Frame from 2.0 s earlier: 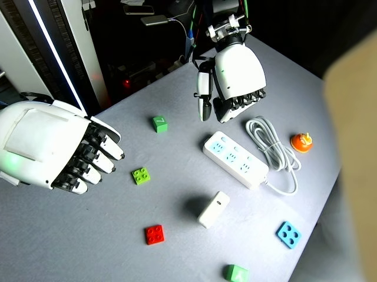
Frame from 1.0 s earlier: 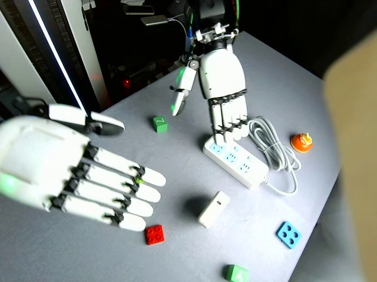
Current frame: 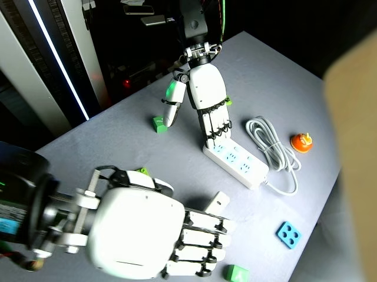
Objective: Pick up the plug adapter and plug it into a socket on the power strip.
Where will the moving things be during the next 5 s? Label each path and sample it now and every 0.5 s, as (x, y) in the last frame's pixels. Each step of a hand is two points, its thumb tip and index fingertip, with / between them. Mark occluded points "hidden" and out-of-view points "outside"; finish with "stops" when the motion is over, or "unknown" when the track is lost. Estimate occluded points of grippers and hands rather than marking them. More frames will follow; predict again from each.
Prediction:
left robot hand: (173, 192)/(234, 226) (188, 194)/(243, 224) (194, 195)/(244, 223) (201, 192)/(247, 216) (203, 191)/(247, 214) (205, 191)/(247, 212) (207, 191)/(247, 210) (209, 198)/(228, 209) (211, 199)/(227, 208) (232, 186)/(248, 193) (256, 168)/(274, 175)

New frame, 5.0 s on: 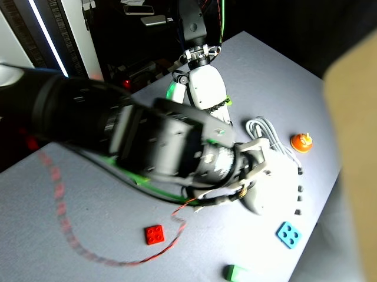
white plug adapter: hidden hidden hidden hidden (257, 174) (260, 171) (262, 168) (266, 166) (258, 166) (249, 166) (248, 166)
left robot hand: (256, 168)/(274, 175) (262, 158)/(281, 164) (260, 156)/(278, 162) (258, 159)/(276, 165) (256, 162)/(273, 169) (257, 159)/(275, 164) (259, 155)/(277, 160) (264, 152)/(282, 157) (256, 153)/(274, 159) (247, 155)/(264, 162) (246, 155)/(263, 162)

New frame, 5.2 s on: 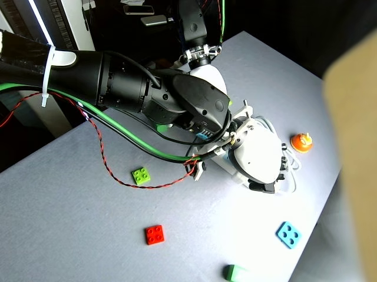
robot's right hand: (252, 167) (252, 167) (250, 166) (250, 165) (250, 164) (250, 162) (249, 161) (246, 163) (244, 163) (245, 164) (250, 158)

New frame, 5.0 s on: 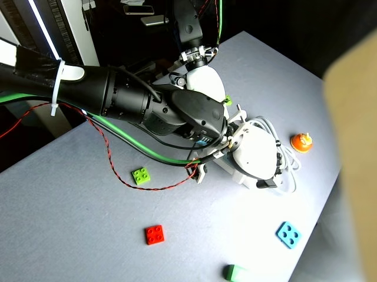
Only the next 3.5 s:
left robot hand: (242, 152)/(267, 159) (237, 149)/(275, 157) (237, 147)/(285, 159) (242, 145)/(298, 166) (224, 140)/(280, 182) (203, 137)/(245, 174) (182, 135)/(205, 158) (164, 134)/(173, 146)
right robot hand: (165, 129)/(210, 149) (165, 129)/(210, 149) (166, 129)/(211, 149) (170, 128)/(214, 149) (184, 129)/(230, 151) (201, 127)/(237, 141) (218, 125)/(242, 128) (232, 123)/(246, 118)

